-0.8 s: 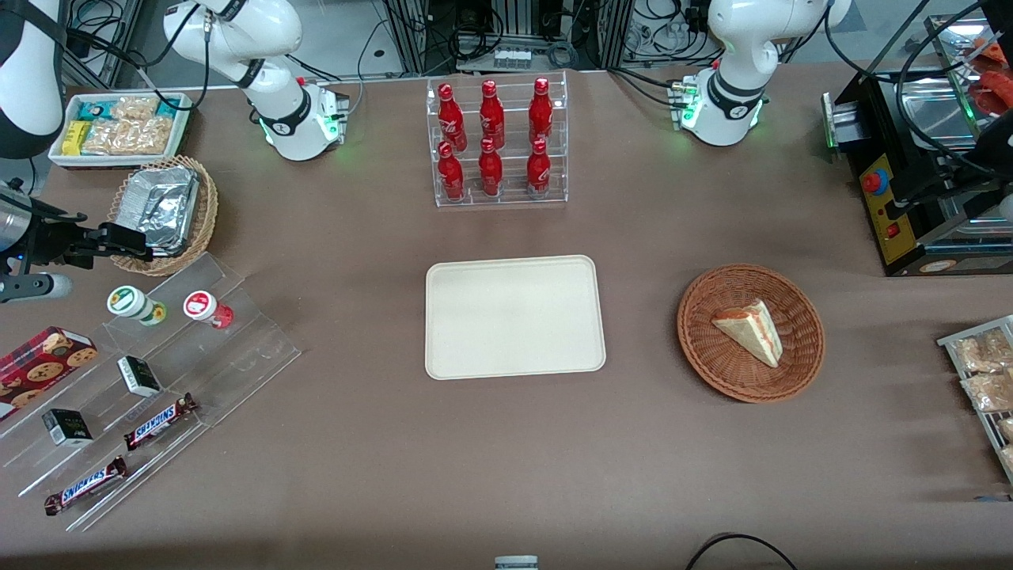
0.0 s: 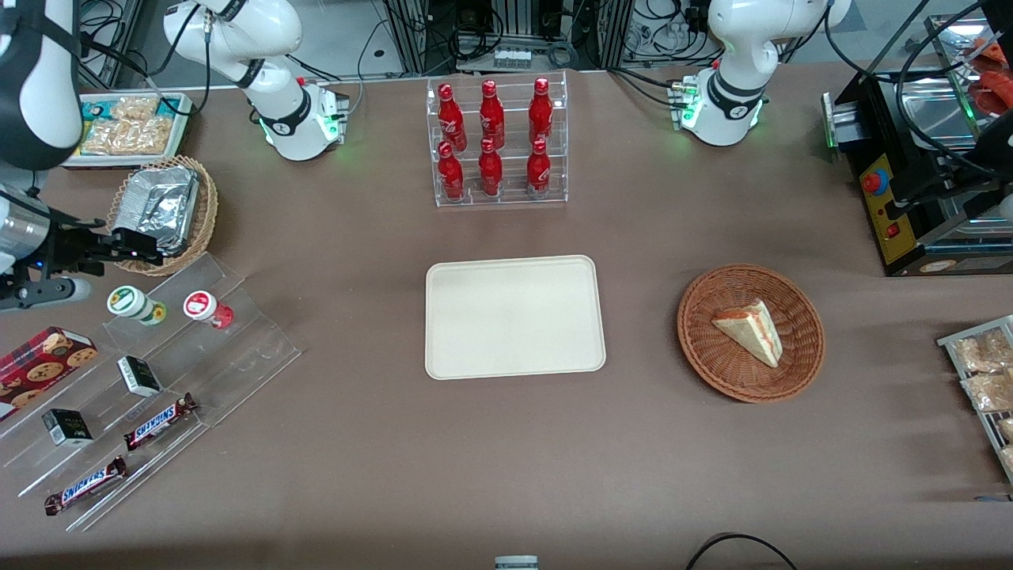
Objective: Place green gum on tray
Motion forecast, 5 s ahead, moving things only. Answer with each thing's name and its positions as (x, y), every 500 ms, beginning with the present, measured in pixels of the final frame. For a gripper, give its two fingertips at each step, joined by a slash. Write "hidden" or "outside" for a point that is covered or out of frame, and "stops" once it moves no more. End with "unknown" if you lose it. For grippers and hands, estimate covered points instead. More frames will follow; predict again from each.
green gum canister: (136, 304) (136, 304) (136, 304) (136, 304) (133, 304) (151, 305) (238, 304) (351, 295) hidden hidden hidden
gripper: (105, 270)/(159, 261) (95, 299)/(142, 271) (91, 308)/(134, 275) (100, 312)/(142, 280) (118, 311)/(146, 289) (114, 314)/(141, 293) (219, 308)/(246, 292) (339, 292)/(367, 283) (427, 289)/(455, 286) (478, 287)/(505, 287) (496, 291)/(522, 292)

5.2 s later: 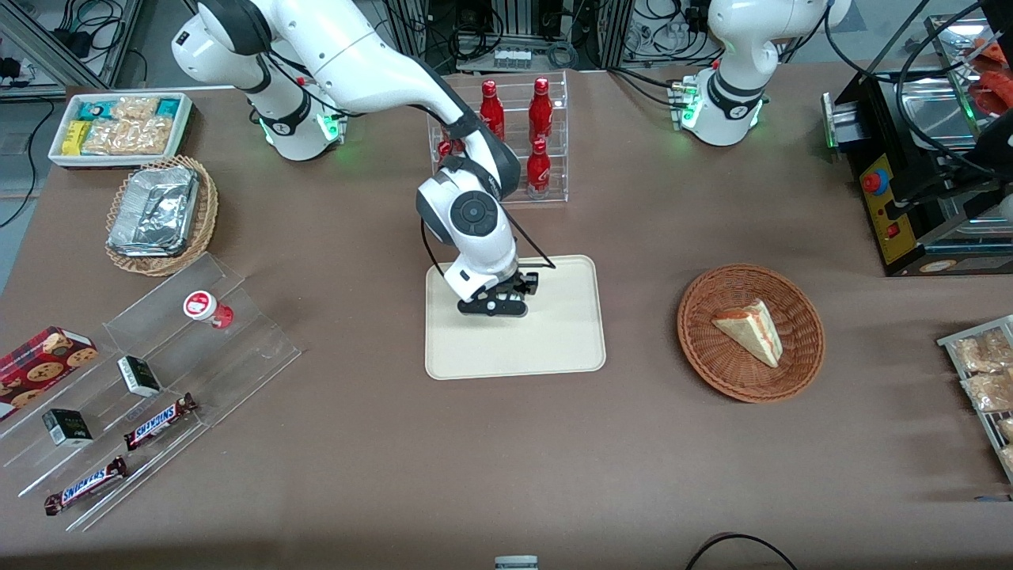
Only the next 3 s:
gripper: (497, 296)/(522, 297) (490, 299)/(526, 300) (488, 302)/(529, 301) (461, 294)/(505, 289) (393, 309)/(440, 301) (310, 329)/(357, 315) (215, 330)/(262, 321)

